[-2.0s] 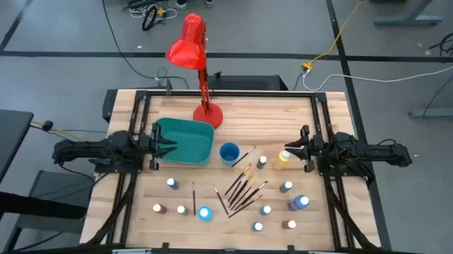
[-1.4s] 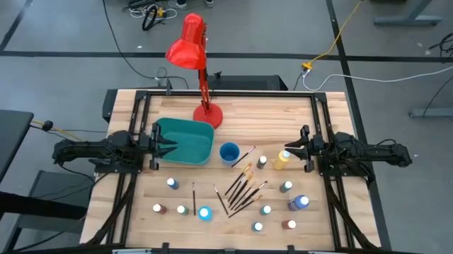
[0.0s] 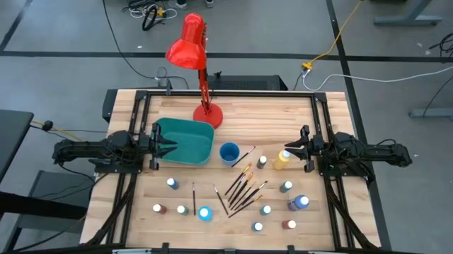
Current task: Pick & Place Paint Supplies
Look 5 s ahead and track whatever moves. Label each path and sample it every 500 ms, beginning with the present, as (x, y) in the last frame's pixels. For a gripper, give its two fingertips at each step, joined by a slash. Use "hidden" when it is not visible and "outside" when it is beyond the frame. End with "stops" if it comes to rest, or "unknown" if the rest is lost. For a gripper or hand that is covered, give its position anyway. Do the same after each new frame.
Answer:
robot's left gripper: (178, 143)/(177, 148) (178, 143)/(177, 148) (178, 143)/(177, 148) (176, 142)/(176, 146) (174, 141)/(173, 146) (173, 133)/(171, 143) (179, 147)/(178, 156) (173, 171)/(175, 177) (171, 177)/(174, 184) stops
robot's right gripper: (285, 149)/(284, 145) (285, 149)/(284, 145) (285, 149)/(284, 145) (286, 147)/(286, 143) (293, 138)/(293, 134) (292, 139)/(292, 135) (289, 143)/(288, 134) (283, 143)/(283, 134) stops

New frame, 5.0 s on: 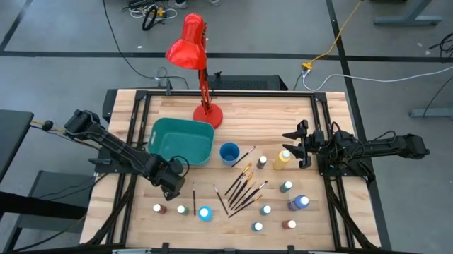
robot's left gripper: (168, 178)/(171, 184) (169, 176)/(172, 184) (169, 177)/(172, 183) (170, 178)/(172, 183) (170, 157)/(173, 163) (172, 135)/(175, 140) (171, 130)/(173, 135) (170, 130)/(172, 135) (167, 126)/(170, 132) (166, 125)/(169, 131) (168, 118)/(171, 124)

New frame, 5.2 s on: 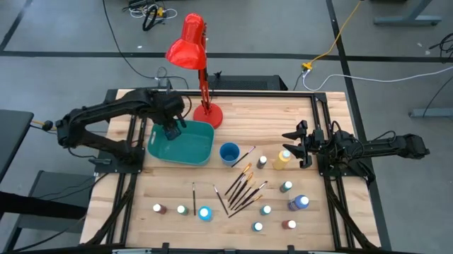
robot's left gripper: (171, 120)/(175, 126) (174, 149)/(177, 155) (162, 180)/(165, 188) (157, 202)/(159, 211) (156, 203)/(159, 212) (158, 203)/(160, 212) (158, 204)/(161, 213) (156, 204)/(159, 212) (158, 204)/(160, 212) (164, 202)/(165, 210) (166, 179)/(168, 187)

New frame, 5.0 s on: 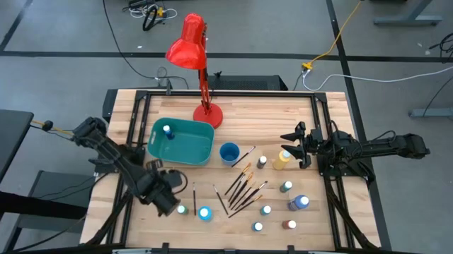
robot's left gripper: (166, 179)/(168, 187) (172, 146)/(174, 154) (166, 137)/(169, 144) (163, 139)/(165, 146) (162, 139)/(165, 145) (162, 138)/(165, 144) (161, 136)/(165, 144) (160, 130)/(165, 139) (166, 133)/(172, 142) (173, 160)/(177, 169) (180, 186)/(181, 197)
robot's right gripper: (281, 145)/(280, 136) (281, 145)/(280, 136) (281, 145)/(280, 136) (280, 142)/(280, 133) (280, 142)/(280, 133) (280, 142)/(280, 133) (281, 144)/(280, 135) (283, 136)/(282, 129) stops

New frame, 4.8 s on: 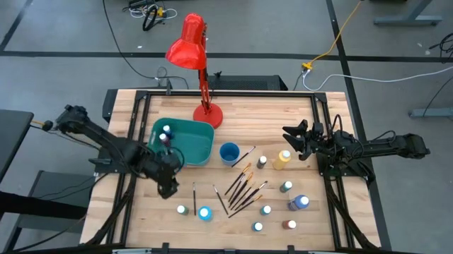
small green paint bottle: (183, 210) (183, 210) hidden hidden hidden hidden hidden (167, 172) (159, 152) hidden hidden
robot's left gripper: (176, 175)/(179, 186) (186, 201)/(185, 213) (183, 204)/(182, 215) (183, 203)/(183, 213) (183, 206)/(183, 216) (183, 208)/(182, 216) (174, 195)/(177, 202) (164, 164)/(168, 171) (158, 143)/(163, 149) (156, 147)/(161, 153) (160, 150)/(165, 155)

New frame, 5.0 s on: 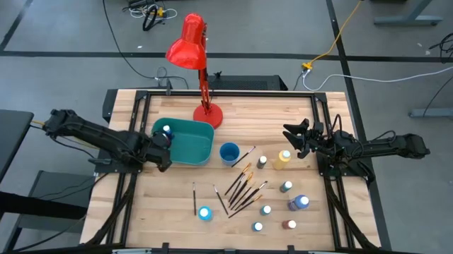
robot's left gripper: (160, 150)/(165, 155) (160, 148)/(165, 154) (160, 148)/(164, 154) (158, 149)/(164, 157) (154, 147)/(160, 154) (155, 141)/(161, 147) (191, 144)/(193, 151) (212, 160)/(213, 168) (223, 161)/(222, 172) (222, 156)/(222, 168) (222, 155)/(222, 168)
robot's right gripper: (282, 132)/(283, 125) (282, 132)/(283, 125) (282, 132)/(283, 125) (282, 132)/(283, 125) (282, 132)/(283, 125) (282, 132)/(283, 125) (282, 132)/(283, 125) (283, 131)/(285, 122) (288, 140)/(286, 130) (264, 153)/(263, 143) (261, 165)/(260, 156)

